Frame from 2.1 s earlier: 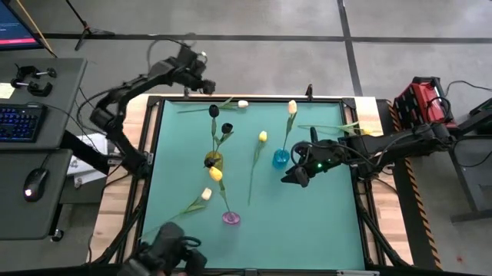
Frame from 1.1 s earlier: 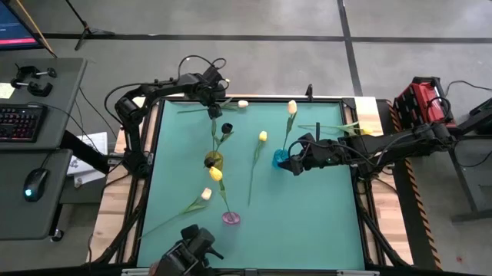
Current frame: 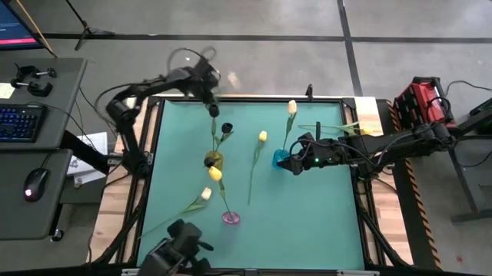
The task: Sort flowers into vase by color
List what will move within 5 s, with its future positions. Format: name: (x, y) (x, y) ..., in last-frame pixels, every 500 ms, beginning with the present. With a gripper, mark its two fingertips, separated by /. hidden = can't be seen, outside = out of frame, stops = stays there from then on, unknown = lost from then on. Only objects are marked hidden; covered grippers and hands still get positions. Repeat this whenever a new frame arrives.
pale pink tulip: (213, 90) (208, 58) (211, 28) (260, 77) (274, 109) (288, 128) (296, 136) stops
robot's left gripper: (210, 98)/(210, 99) (207, 65)/(207, 65) (218, 37)/(218, 37) (265, 87)/(265, 87) (275, 130)/(275, 130) (294, 141)/(294, 141) (299, 137)/(299, 137) stops
robot's right gripper: (277, 164)/(284, 160) (274, 165)/(277, 158) (285, 155)/(284, 148) (304, 134)/(300, 125) (302, 135)/(300, 126) (305, 127)/(304, 119) stops

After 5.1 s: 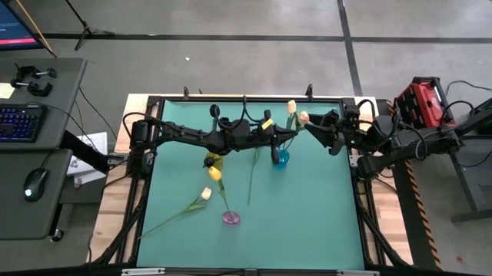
pale pink tulip: (293, 136) (293, 137) (295, 141) (299, 148) (301, 153) stops
robot's left gripper: (298, 133)/(298, 133) (296, 138)/(296, 138) (296, 141)/(296, 145) (290, 129)/(291, 142) (276, 115)/(276, 131) (230, 135)/(228, 148) (179, 184)/(183, 195) (182, 193)/(186, 205) (187, 199)/(190, 211) stops

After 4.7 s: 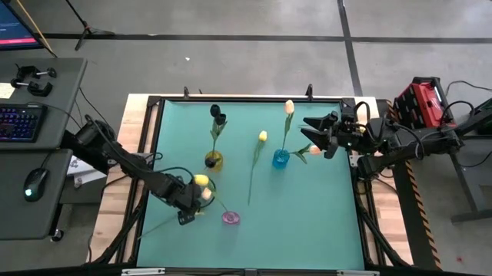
pale pink tulip: (181, 212) (178, 212) (171, 201) (162, 203) (164, 210) (202, 175) (266, 126) (282, 117) (285, 122) stops
yellow tulip: (214, 194) (213, 193) (184, 163) (180, 148) (199, 154) stops
robot's left gripper: (185, 199)/(189, 211) (182, 204)/(183, 206) (171, 201)/(171, 201) (176, 199)/(176, 199) (167, 217)/(167, 217) (197, 178)/(197, 178) (272, 124)/(272, 124) (284, 115)/(284, 115) (287, 121)/(287, 121) stops
robot's right gripper: (301, 129)/(303, 120) (301, 129)/(303, 120) (301, 129)/(303, 120) (301, 129)/(303, 120) (301, 129)/(303, 120) (301, 129)/(303, 120) (302, 128)/(304, 118) (312, 118)/(312, 107) (315, 116)/(314, 105) stops

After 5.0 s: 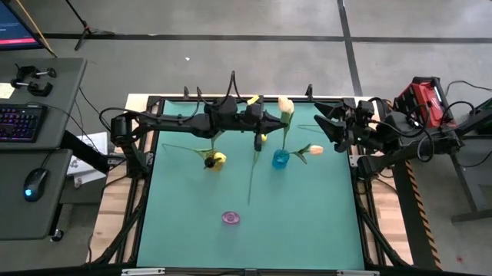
pale pink tulip: (285, 125) (286, 132) (283, 137) (273, 141) stops
robot's left gripper: (287, 124)/(287, 124) (289, 130)/(289, 130) (288, 128)/(288, 135) (282, 120)/(281, 132) (249, 86)/(249, 103) (184, 86)/(195, 93) (180, 134)/(183, 145) (193, 145)/(192, 157) (196, 145)/(196, 154) (197, 149)/(197, 154) (198, 149)/(197, 156)

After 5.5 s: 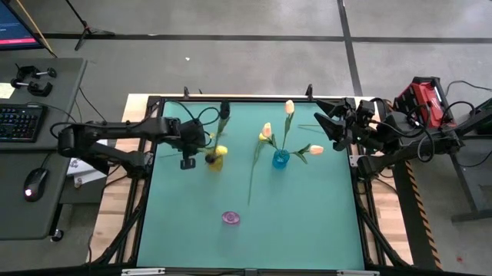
yellow tulip: (197, 152) (196, 140) (192, 127) (190, 121) (175, 88) (171, 104) (218, 176) (222, 204) (217, 199) (221, 196) (221, 198)
black tulip: (220, 130) (215, 132) (213, 138) (214, 148) (216, 150) (225, 159) stops
robot's left gripper: (197, 151)/(197, 151) (195, 142)/(195, 142) (194, 121)/(194, 121) (193, 122)/(193, 122) (186, 88)/(186, 88) (169, 105)/(169, 105) (237, 192)/(237, 192) (229, 215)/(229, 215) (222, 204)/(222, 204) (225, 200)/(225, 200) (224, 200)/(225, 202)
robot's right gripper: (315, 113)/(316, 102) (315, 113)/(316, 102) (315, 113)/(316, 102) (315, 113)/(316, 102) (315, 112)/(316, 101) (314, 112)/(315, 102) (311, 127)/(309, 115) (312, 130)/(308, 118) (312, 129)/(308, 118) (306, 129)/(303, 119) (306, 129)/(303, 119)

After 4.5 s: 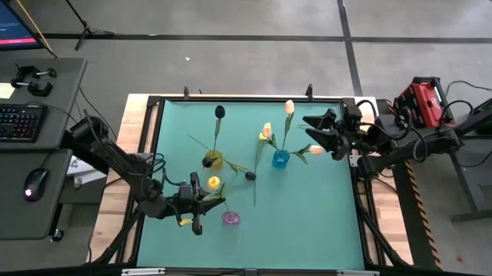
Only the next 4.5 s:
yellow tulip: (221, 196) (221, 198) (215, 201) (208, 203) (201, 206) stops
black tulip: (226, 161) (226, 161) (226, 161) (226, 161) (226, 161) (226, 161) (226, 161) (226, 161) (226, 151) (229, 145)
robot's left gripper: (225, 200)/(225, 200) (224, 200)/(225, 202) (222, 203)/(221, 215) (207, 180)/(205, 194) (197, 132)/(199, 146) (181, 133)/(181, 147) (191, 135)/(189, 147) (196, 133)/(193, 144) (193, 139)/(193, 139) (182, 136)/(182, 136)

